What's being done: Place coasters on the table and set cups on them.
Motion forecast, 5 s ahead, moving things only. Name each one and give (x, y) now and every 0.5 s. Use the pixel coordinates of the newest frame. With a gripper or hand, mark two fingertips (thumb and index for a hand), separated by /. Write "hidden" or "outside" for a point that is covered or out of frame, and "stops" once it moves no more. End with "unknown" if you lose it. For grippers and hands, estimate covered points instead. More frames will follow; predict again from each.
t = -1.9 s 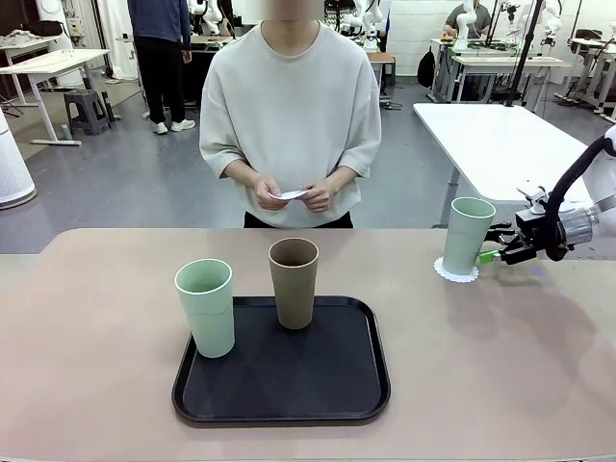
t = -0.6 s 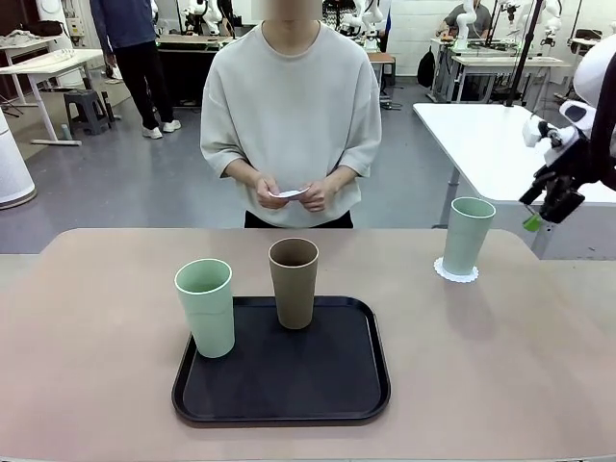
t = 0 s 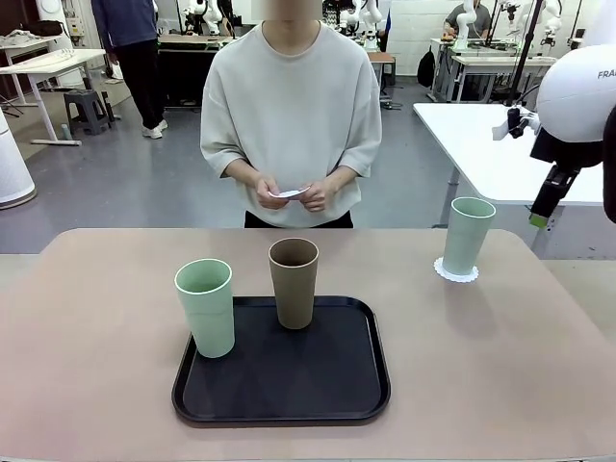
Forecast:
white paper coaster: (290, 193) (291, 194) (292, 194) (292, 195) (292, 195) (293, 195) (293, 195) (293, 195) (293, 195) (294, 195) (302, 195)
robot's right gripper: (560, 196)/(539, 225) (537, 194)/(522, 218) (527, 185)/(511, 207) (528, 185)/(513, 207) (529, 185)/(514, 207) (601, 214)/(557, 223) (602, 227)/(556, 230) outside outside outside outside

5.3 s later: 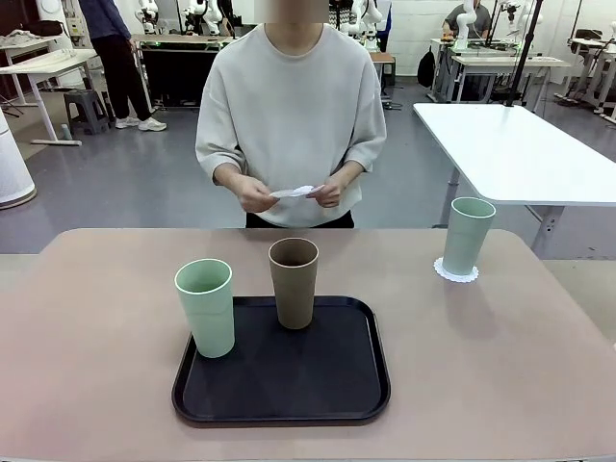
white paper coaster: (287, 193) (285, 257) stops
white paper coaster: (308, 191) (313, 193) (310, 193) (300, 195) (288, 197) (278, 197) (277, 196) (287, 195) (295, 191) (299, 191) (300, 192)
hand on the left: (273, 194)/(279, 199) (271, 248)/(270, 260) (272, 250)/(271, 262) (276, 221)/(280, 230) (275, 201)/(281, 207) (267, 199)/(271, 204) (267, 197)/(270, 203) (277, 196)/(280, 203) (288, 192)/(291, 199) (292, 191)/(297, 197) (293, 191)/(297, 198)
hand on the right: (319, 189)/(307, 195) (321, 189)/(313, 197) (316, 189)/(309, 198) (307, 192)/(301, 200) (295, 195)/(292, 201) (285, 196)/(285, 202) (283, 195)/(282, 201) (292, 195)/(293, 201) (301, 192)/(300, 198) (304, 190)/(306, 196) (305, 191)/(308, 197)
robot's right gripper: outside outside outside outside outside outside (572, 182)/(557, 157) (472, 215)/(453, 219) (455, 249)/(442, 256) (456, 247)/(446, 252) (448, 245)/(439, 253)

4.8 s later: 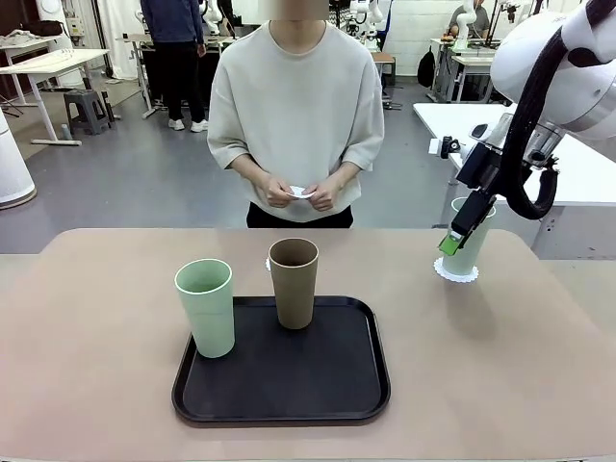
robot's right gripper: (455, 246)/(445, 252) (403, 237)/(396, 255) (362, 228)/(359, 249) (363, 234)/(367, 254) (370, 245)/(374, 266) (370, 244)/(373, 265) (360, 235)/(364, 263) (349, 253)/(351, 282) (340, 262)/(343, 290) (338, 262)/(341, 289) (336, 257)/(337, 283)

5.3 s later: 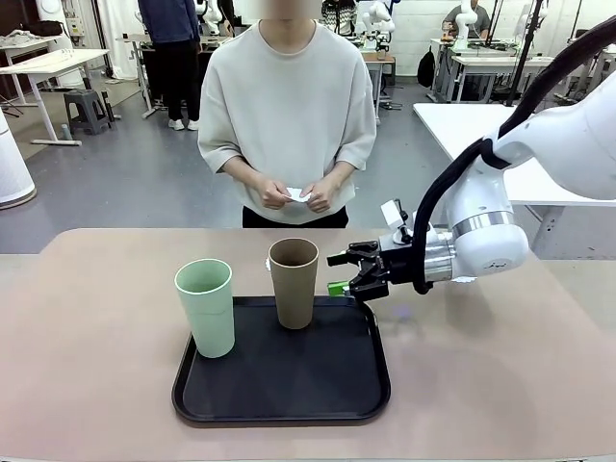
brown cup: (294, 282) (294, 282) (294, 282) (294, 282) (292, 281) (290, 282) (290, 283) (290, 284) (289, 285) (288, 285) (282, 255)
robot's right gripper: (328, 263)/(329, 289) (320, 272)/(321, 297) (312, 275)/(314, 302) (308, 277)/(310, 303) (303, 276)/(305, 302) (297, 279)/(299, 305) (294, 283)/(298, 308) (287, 291)/(291, 317) (284, 294)/(287, 316) (282, 295)/(284, 312) (282, 282)/(285, 305)

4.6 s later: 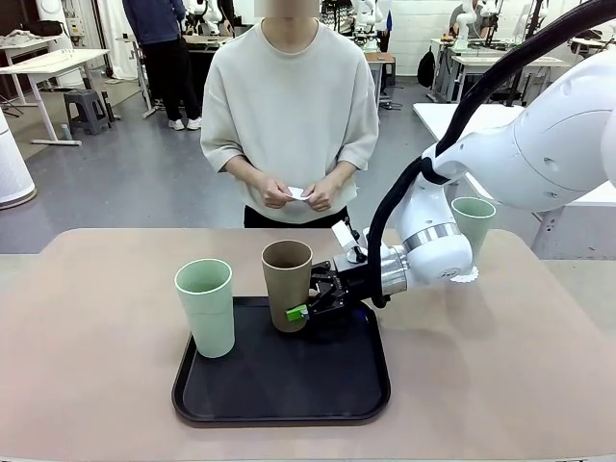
brown cup: (288, 285) (280, 247) (273, 218) (270, 208) (276, 205) (285, 191) (285, 186) (284, 187) (287, 199) (286, 208) (285, 216)
robot's right gripper: (281, 297)/(283, 310) (280, 273)/(283, 296) (266, 222)/(267, 243) (268, 220)/(266, 240) (277, 219)/(274, 238) (286, 197)/(284, 213) (283, 197)/(280, 211) (283, 198)/(280, 211) (285, 209)/(285, 224) (282, 217)/(285, 232) (282, 223)/(285, 238)

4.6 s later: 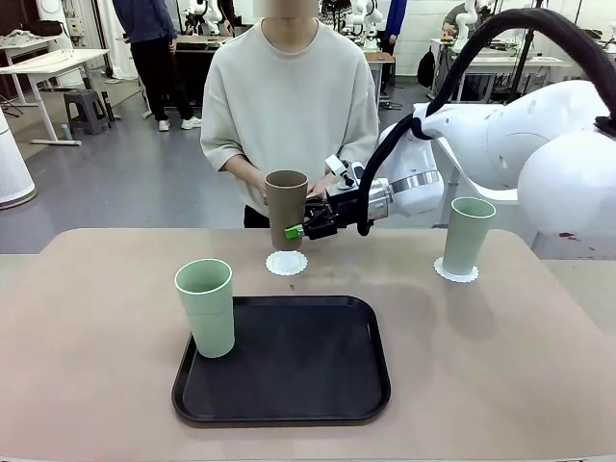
brown cup: (286, 210) (285, 217) (285, 224) (284, 231) stops
robot's right gripper: (282, 218)/(285, 233) (282, 224)/(285, 238) (281, 234)/(286, 248) (281, 239)/(285, 252) (282, 237)/(287, 253) (282, 241)/(288, 257) (287, 243)/(294, 257) (301, 235)/(306, 249) (330, 220)/(331, 234) (360, 200)/(346, 214) (414, 205)/(378, 219)

